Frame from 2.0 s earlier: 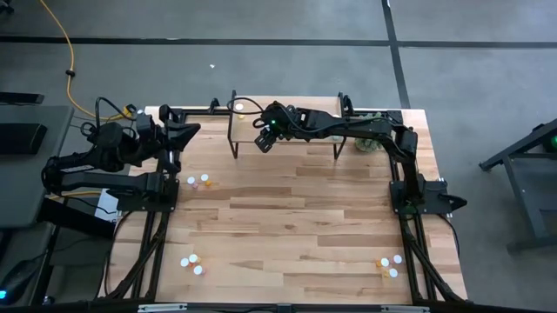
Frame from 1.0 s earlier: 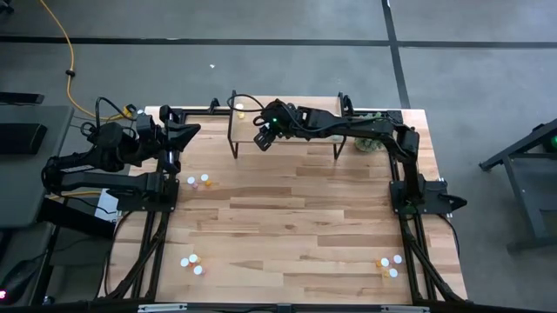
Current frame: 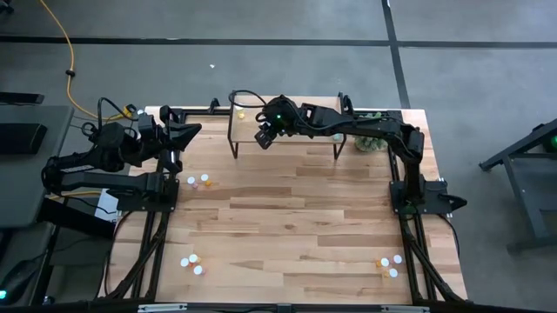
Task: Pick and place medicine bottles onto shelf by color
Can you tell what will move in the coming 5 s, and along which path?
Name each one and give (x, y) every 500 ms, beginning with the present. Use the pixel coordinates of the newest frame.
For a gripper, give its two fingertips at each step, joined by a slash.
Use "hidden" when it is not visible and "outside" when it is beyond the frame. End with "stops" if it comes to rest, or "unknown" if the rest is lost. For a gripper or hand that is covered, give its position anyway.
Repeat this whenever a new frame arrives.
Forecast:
robot's right gripper: (259, 127)/(265, 121) (261, 127)/(267, 122) (261, 127)/(267, 122) (261, 125)/(265, 121) (267, 119)/(271, 115) (305, 104)/(310, 100) (326, 103)/(331, 101) (328, 105)/(333, 103) stops

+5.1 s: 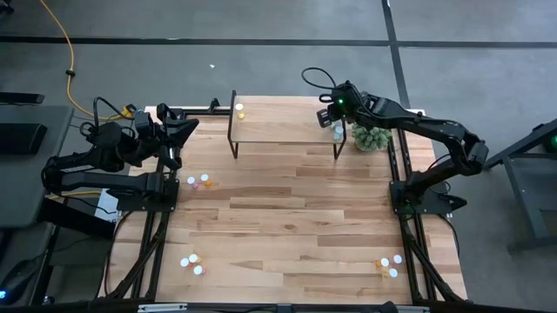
robot's right gripper: (329, 107)/(334, 105) (330, 108)/(335, 106) (331, 109)/(336, 107) (329, 111)/(339, 107) (322, 104)/(332, 100) (324, 138)/(330, 131) (334, 155)/(334, 146) (336, 159)/(336, 147) (336, 161)/(336, 149) (345, 158)/(344, 154) (358, 155)/(358, 155)

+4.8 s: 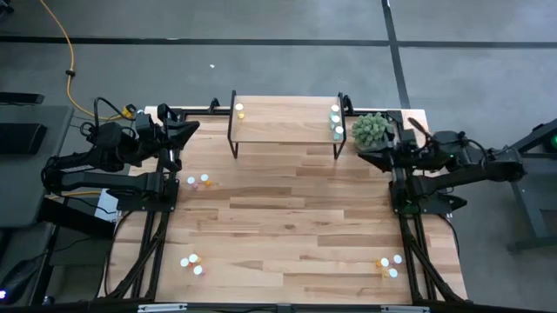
robot's left gripper: (201, 123)/(201, 123) (213, 123)/(214, 127) (203, 157)/(209, 170) (200, 168)/(206, 180) (200, 173)/(206, 185) (204, 174)/(209, 185) (203, 172)/(208, 182) (203, 175)/(207, 181) (205, 174)/(208, 179) (219, 155)/(220, 161) (260, 128)/(262, 134)

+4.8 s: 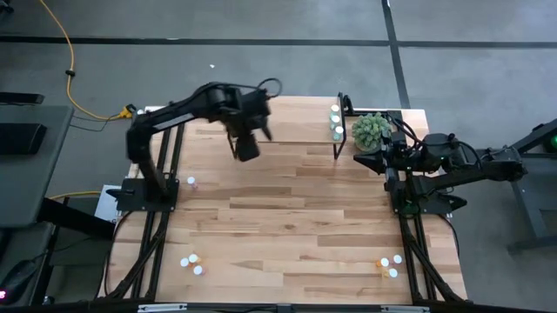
robot's left gripper: (248, 136)/(250, 142) (258, 122)/(260, 127) (255, 119)/(257, 124) (255, 116)/(258, 124) (257, 108)/(263, 121) (270, 99)/(276, 113) (256, 137)/(257, 153) (231, 156)/(230, 173) (230, 150)/(231, 166) (186, 161)/(195, 170) (184, 168)/(192, 178)

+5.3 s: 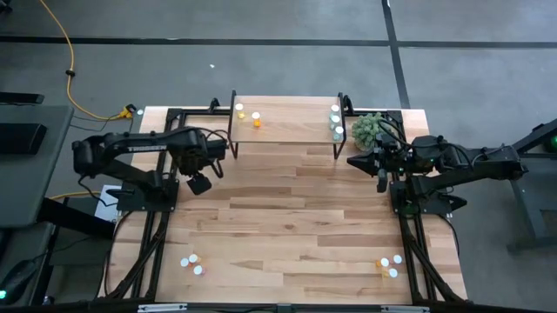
robot's left gripper: (187, 174)/(193, 184) (187, 178)/(193, 188) (185, 179)/(191, 187) (188, 179)/(192, 185) (189, 178)/(193, 185) (190, 179)/(192, 183) (189, 180)/(192, 184) (220, 165)/(223, 169) (268, 139)/(271, 144) (273, 134)/(276, 139) (275, 132)/(277, 138)
robot's right gripper: (346, 161)/(346, 161) (346, 160)/(346, 160) (346, 160)/(346, 160) (346, 160)/(346, 160) (346, 159)/(346, 159) (345, 160)/(345, 160) (343, 160)/(343, 160) (345, 160)/(345, 160) (344, 160)/(344, 160) (317, 148)/(317, 148) (293, 139)/(293, 139)

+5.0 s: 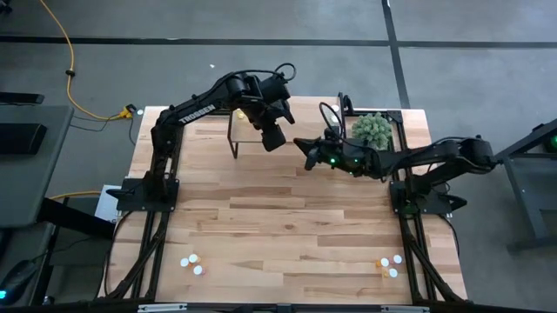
robot's left gripper: (275, 132)/(277, 138) (284, 133)/(286, 138) (292, 128)/(294, 133) (284, 111)/(287, 116) (292, 116)/(296, 121) (288, 113)/(292, 118) (282, 118)/(286, 122) (281, 118)/(285, 123) (280, 116)/(287, 123) (279, 110)/(288, 119) (255, 117)/(256, 131)
robot's right gripper: (293, 139)/(293, 139) (292, 133)/(292, 133) (291, 135)/(291, 135) (301, 137)/(301, 137) (312, 137)/(312, 137) (313, 140)/(313, 140) stops

